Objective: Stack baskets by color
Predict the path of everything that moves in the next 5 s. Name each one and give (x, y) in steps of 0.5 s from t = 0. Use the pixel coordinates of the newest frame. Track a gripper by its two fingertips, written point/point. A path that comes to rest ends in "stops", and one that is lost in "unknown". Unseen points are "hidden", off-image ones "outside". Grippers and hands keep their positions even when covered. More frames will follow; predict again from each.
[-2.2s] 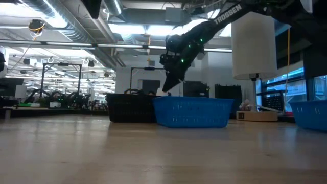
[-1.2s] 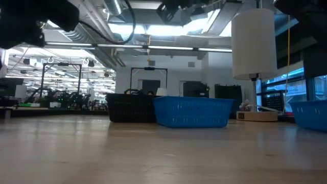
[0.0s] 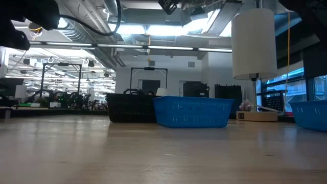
blue plastic basket: (193, 111) (193, 111) (193, 111) (193, 111) (193, 111) (193, 111) (193, 111) (193, 111) (193, 111) (193, 111) (175, 111)
blue plastic basket: hidden hidden hidden hidden hidden hidden hidden (79, 42) (171, 46) (180, 63) (165, 69)
robot's left gripper: outside outside outside outside outside outside outside (115, 50)/(115, 50) (182, 52)/(182, 52) (190, 71)/(190, 71) (182, 76)/(182, 76)

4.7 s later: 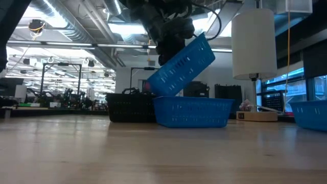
blue plastic basket: (193, 111) (164, 111) (152, 111) stops
blue plastic basket: (181, 66) (154, 71) (148, 94) (150, 107) stops
blue plastic basket: (316, 116) (316, 116) (316, 116) (316, 116) (316, 116) (316, 116) (314, 115) (312, 115) (309, 115) (262, 93) (205, 67)
robot's left gripper: (188, 72)/(188, 72) (170, 81)/(170, 81) (163, 83)/(163, 82) (157, 66)/(156, 65) (145, 25)/(146, 23) (144, 24)/(144, 22) (144, 24)/(144, 22) (144, 23)/(145, 21) (144, 23)/(145, 22) (138, 26)/(138, 24) (125, 11)/(125, 9)
robot's right gripper: outside outside outside outside outside/(256, 2) (296, 40)/(305, 44) (313, 82)/(324, 84) (303, 100)/(315, 103) (291, 124)/(300, 127) (251, 74)/(251, 75) (188, 33)/(188, 33)

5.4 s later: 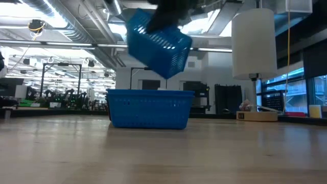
blue plastic basket: (150, 111) (149, 103) (123, 111) (124, 108) (126, 105) (128, 102) (139, 93) (157, 103) (175, 113) stops
blue plastic basket: (150, 107) (149, 98) (123, 104) (124, 101) (126, 98) (128, 96) (140, 86) (157, 97) (175, 107) stops
blue plastic basket: (158, 45) (156, 70) (156, 67) (149, 59) (142, 51) (135, 43) (148, 66) (162, 64) (176, 61) (180, 61) (182, 63)
robot's left gripper: (114, 2)/(114, 0) outside outside outside outside stops
robot's right gripper: (147, 32)/(147, 32) (143, 65)/(143, 65) (143, 60)/(143, 60) (140, 33)/(140, 33) (126, 11)/(126, 11) (103, 17)/(103, 17) (109, 53)/(109, 53) (135, 67)/(135, 67) (150, 59)/(150, 59) (155, 45)/(155, 45) (160, 63)/(160, 63)

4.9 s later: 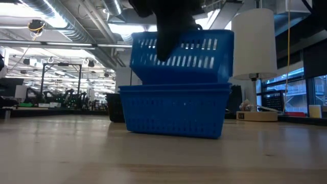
blue plastic basket: (182, 61) (179, 71) (177, 69) (179, 75) (179, 91) (178, 103) stops
robot's left gripper: outside outside (100, 1)/outside (100, 1)/outside (100, 1)/outside outside outside outside outside outside outside
robot's right gripper: (158, 59)/(158, 59) (158, 64)/(160, 67) (159, 64)/(159, 65) (165, 69)/(165, 70) (164, 68)/(169, 75) outside/(169, 8) outside outside outside outside outside/(292, 3)

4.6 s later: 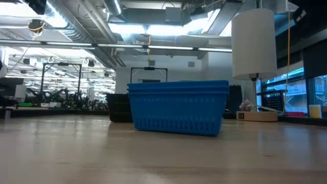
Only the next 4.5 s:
robot's left gripper: outside outside (80, 13)/(78, 10) (85, 32)/(83, 30) (86, 45)/(85, 43) stops
robot's right gripper: outside outside/(290, 4) (286, 14)/(281, 19) (278, 38)/(273, 42) (278, 34)/(273, 38) stops

